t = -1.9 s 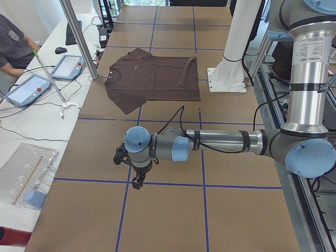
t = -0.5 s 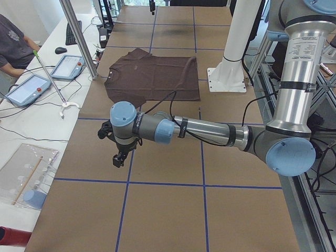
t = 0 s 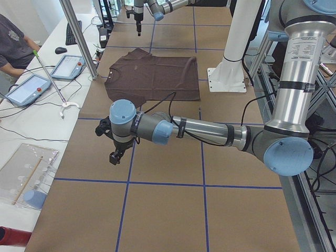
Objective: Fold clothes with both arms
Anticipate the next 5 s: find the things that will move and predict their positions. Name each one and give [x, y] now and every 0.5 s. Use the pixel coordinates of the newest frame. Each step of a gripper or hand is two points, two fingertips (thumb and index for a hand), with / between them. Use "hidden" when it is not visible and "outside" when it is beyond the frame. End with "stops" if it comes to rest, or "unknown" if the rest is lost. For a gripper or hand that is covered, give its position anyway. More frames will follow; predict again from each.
robot's left gripper: [117, 162]/[129, 147] [116, 159]/[128, 144] [115, 158]/[127, 143] [115, 157]/[127, 142] [114, 156]/[127, 142] [114, 156]/[127, 141] [114, 156]/[126, 141] [114, 156]/[127, 142] [114, 156]/[126, 141] [113, 152]/[125, 137] [112, 129]/[122, 115]
robot's right gripper: [138, 41]/[137, 36] [136, 49]/[136, 44] [137, 50]/[137, 45] [138, 52]/[138, 47] [138, 52]/[138, 49] [138, 51]/[138, 50] [136, 50]/[136, 50] [132, 53]/[132, 53] [133, 62]/[133, 62] [133, 67]/[133, 63] [133, 60]/[134, 54]

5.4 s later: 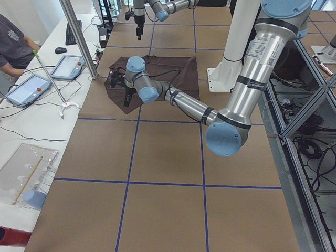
robot's left gripper: [125, 107]/[129, 94] [128, 104]/[128, 93] [123, 113]/[123, 103] [126, 115]/[127, 105] [127, 116]/[127, 106] [126, 115]/[127, 108] [127, 111]/[127, 108] [127, 105]/[127, 105] [128, 87]/[127, 86] [130, 80]/[130, 80] [135, 76]/[134, 72]
robot's right gripper: [140, 42]/[142, 37] [145, 34]/[145, 28] stops

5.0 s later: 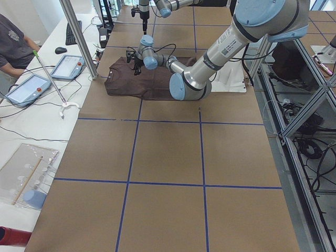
robot's left gripper: [135, 75]/[135, 71] [139, 80]/[139, 70] [150, 80]/[151, 71] [155, 81]/[156, 71] stops
robot's right gripper: [146, 36]/[146, 30] [148, 37]/[149, 32] [166, 45]/[168, 41] [191, 56]/[192, 51] [197, 59]/[198, 54] [194, 59]/[196, 54] [191, 61]/[193, 56] [190, 62]/[192, 57] [190, 60]/[192, 55] [191, 60]/[193, 56] [192, 60]/[193, 58]

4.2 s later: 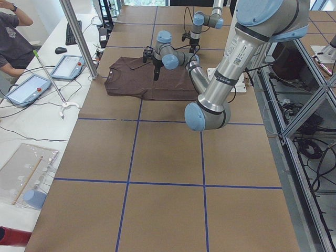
hand on the right: [1, 6]/[1, 1] [1, 7]/[0, 2] [1, 8]/[0, 3] [1, 8]/[0, 3] [1, 8]/[0, 3] [1, 9]/[0, 3] [1, 9]/[0, 4] [1, 9]/[0, 4] [9, 21]/[8, 20] [18, 34]/[17, 36] outside
robot's left gripper: [155, 80]/[156, 70] [155, 80]/[156, 70] [155, 80]/[156, 70] [156, 79]/[157, 69] [174, 83]/[172, 72] [189, 91]/[184, 81] [200, 98]/[194, 90] [202, 100]/[196, 93] [201, 101]/[195, 94] [198, 98]/[197, 96] [198, 93]/[198, 93]
robot's right gripper: [190, 60]/[193, 55] [191, 61]/[193, 57] [193, 60]/[193, 59] [192, 58]/[192, 58] [189, 53]/[189, 53] stops

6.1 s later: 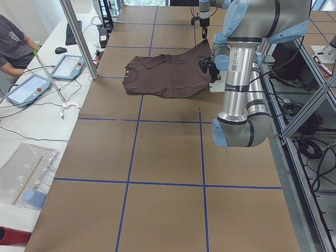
dark brown T-shirt: [169, 74] [164, 75] [160, 75] [156, 75] [152, 75] [150, 75] stops
robot's left gripper: [212, 83]/[212, 83] [210, 80]/[210, 80] [192, 78]/[191, 77] [169, 79]/[169, 79] [151, 83]/[151, 83] [139, 85]/[139, 85] [133, 89]/[133, 89] [132, 90]/[132, 90] [132, 88]/[132, 88] [132, 87]/[131, 87] [131, 89]/[129, 83]
robot's right gripper: [205, 43]/[205, 43] [198, 46]/[198, 46] [181, 45]/[181, 45] [166, 41]/[166, 41] [157, 43]/[157, 43] [147, 45]/[147, 45] [142, 48]/[142, 47] [140, 46]/[140, 46] [140, 47]/[140, 47] [139, 49]/[140, 48] [138, 50]/[141, 48]

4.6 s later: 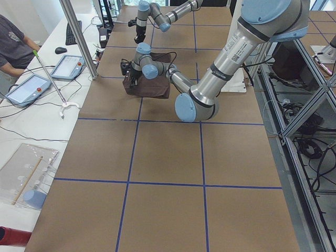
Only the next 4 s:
robot's left gripper: [131, 87]/[131, 87] [131, 89]/[129, 82] [131, 87]/[129, 77] stops
robot's right gripper: [139, 49]/[140, 49] [139, 50]/[143, 47] [154, 51]/[157, 48] [167, 54]/[170, 51] [169, 57]/[171, 53] [168, 56]/[170, 54] stops

